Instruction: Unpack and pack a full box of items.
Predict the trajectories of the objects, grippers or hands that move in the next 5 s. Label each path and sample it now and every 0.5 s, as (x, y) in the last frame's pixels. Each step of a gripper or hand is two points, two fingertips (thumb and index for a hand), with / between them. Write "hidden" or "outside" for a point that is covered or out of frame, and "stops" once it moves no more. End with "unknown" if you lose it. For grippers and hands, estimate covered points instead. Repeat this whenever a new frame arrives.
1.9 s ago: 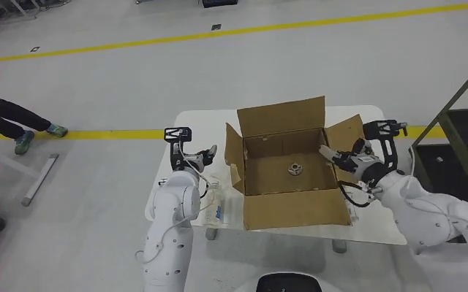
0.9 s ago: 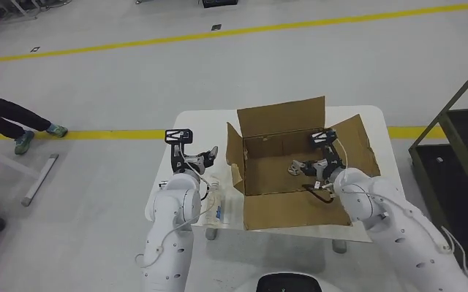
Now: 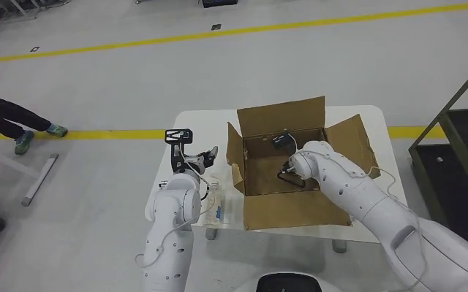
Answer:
robot's right gripper: (278, 172)/(310, 156) (280, 177)/(310, 158) (289, 172)/(302, 163) (289, 172)/(302, 164) (292, 170)/(298, 167) (289, 168)/(293, 165) (289, 176)/(295, 172) (289, 175)/(301, 167) (288, 176)/(302, 168) (288, 174)/(299, 168) (290, 167)/(294, 165)

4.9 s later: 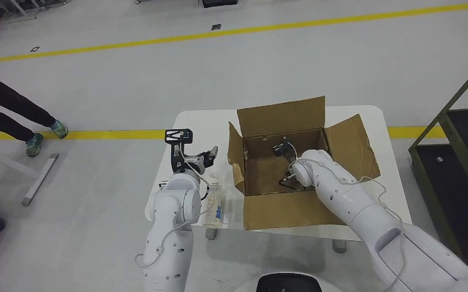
round metal flange: hidden (284, 153) (299, 143) (307, 136) (345, 129) (400, 133) (392, 161) (384, 189) (381, 200) stops
human hand: outside outside outside outside outside outside outside (31, 66)/(36, 67) (36, 73)/(42, 75) (42, 104)/(47, 106) outside
robot's left gripper: (178, 150)/(220, 149) (178, 150)/(220, 149) (178, 150)/(220, 149) (178, 150)/(220, 149) (178, 150)/(220, 149) (178, 150)/(220, 149) (178, 150)/(220, 149) (178, 150)/(220, 149) (178, 150)/(220, 149) (178, 150)/(220, 149) (178, 173)/(217, 177)
robot's right gripper: (291, 170)/(295, 168) (283, 153)/(287, 151) (304, 138)/(307, 138) (306, 137)/(308, 137) (333, 119)/(335, 119) (421, 145)/(427, 146) (390, 186)/(396, 187) (379, 196)/(389, 196) (383, 177)/(401, 179) (428, 128)/(429, 128) (407, 129)/(407, 129)

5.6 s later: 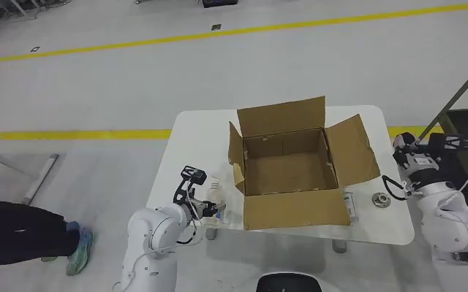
open cardboard box: (292, 164) (292, 164) (292, 164) (292, 164) (292, 164) (288, 164) (283, 165) (276, 165) (267, 166) stops
clear plastic water bottle: (214, 201) (214, 201) (214, 201) (214, 201) (212, 201) (215, 175) (217, 150) (224, 132) (239, 151) (242, 162) (241, 166)
robot's left gripper: (191, 194)/(227, 208) (193, 202)/(228, 209) (194, 206)/(228, 214) (196, 207)/(227, 213) (202, 203)/(219, 207) (193, 187)/(212, 188) (194, 153)/(213, 154) (220, 136)/(240, 138) (238, 162)/(256, 162) (237, 168)/(255, 167) (240, 177)/(259, 175)
robot's right gripper: (396, 134)/(396, 134) (393, 136)/(393, 136) (397, 138)/(398, 138) (393, 138)/(393, 138) (393, 135)/(403, 138) (371, 143)/(379, 148) (367, 149)/(367, 149) (352, 156)/(352, 156) (342, 157)/(342, 157) stops

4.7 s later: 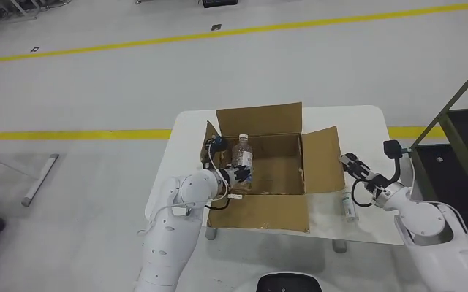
clear plastic water bottle: (242, 163) (240, 168) (241, 173) (253, 177) (257, 178) stops
small white spray bottle: (350, 204) (350, 204) (350, 204) (350, 204) (350, 204) (350, 204) (350, 204) (350, 204) (350, 204) (350, 204) (356, 192)
robot's left gripper: (238, 170)/(255, 169) (239, 177)/(258, 174) (232, 180)/(255, 176) (228, 175)/(263, 168) (209, 162)/(246, 159) (185, 160)/(222, 152) (191, 150)/(230, 143) stops
robot's right gripper: (339, 156)/(339, 156) (339, 157)/(340, 157) (340, 156)/(340, 156) (344, 150)/(345, 156) (333, 156)/(332, 158) (338, 155)/(338, 156) (349, 150)/(366, 159) (359, 176)/(408, 173) (341, 193)/(385, 188) (333, 199)/(359, 194) (345, 190)/(354, 189)

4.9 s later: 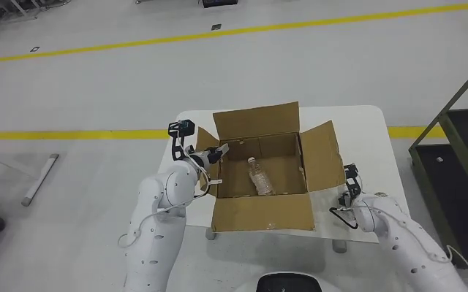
clear plastic water bottle: (260, 177) (260, 177) (260, 177) (260, 177) (260, 177) (260, 177) (253, 179) stops
small white spray bottle: (350, 204) (384, 147) (311, 149) (289, 155) (281, 163) (272, 171) (261, 171) (254, 170) hidden hidden hidden
robot's left gripper: (192, 152)/(230, 147) (192, 152)/(230, 147) (174, 151)/(213, 142) (168, 153)/(207, 142) stops
robot's right gripper: (342, 195)/(351, 194) (376, 138)/(385, 141) (300, 138)/(309, 137) (270, 155)/(278, 151) (271, 158)/(279, 154) (269, 167)/(276, 164) (256, 171)/(263, 168) (241, 164)/(248, 160) (255, 167)/(262, 164) (244, 174)/(261, 165) (240, 143)/(269, 132)

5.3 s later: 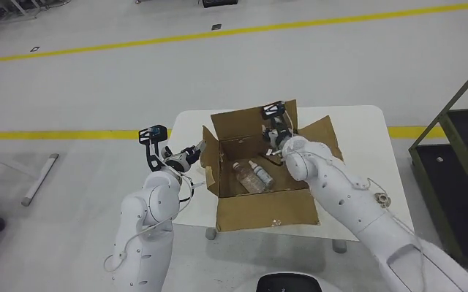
round metal flange: (381, 200) (381, 200) (381, 200) (381, 200) (381, 200) (381, 200) (381, 200) (381, 200) (377, 193) (368, 176) (361, 163)
robot's right gripper: (260, 127)/(273, 123) (378, 126)/(378, 126) (397, 188)/(398, 188) (391, 192)/(391, 192) (382, 192)/(390, 189) (374, 196)/(388, 190) (372, 198)/(390, 192) (372, 200)/(390, 194) (374, 200)/(388, 195) (374, 182)/(380, 181) (349, 159)/(353, 157)

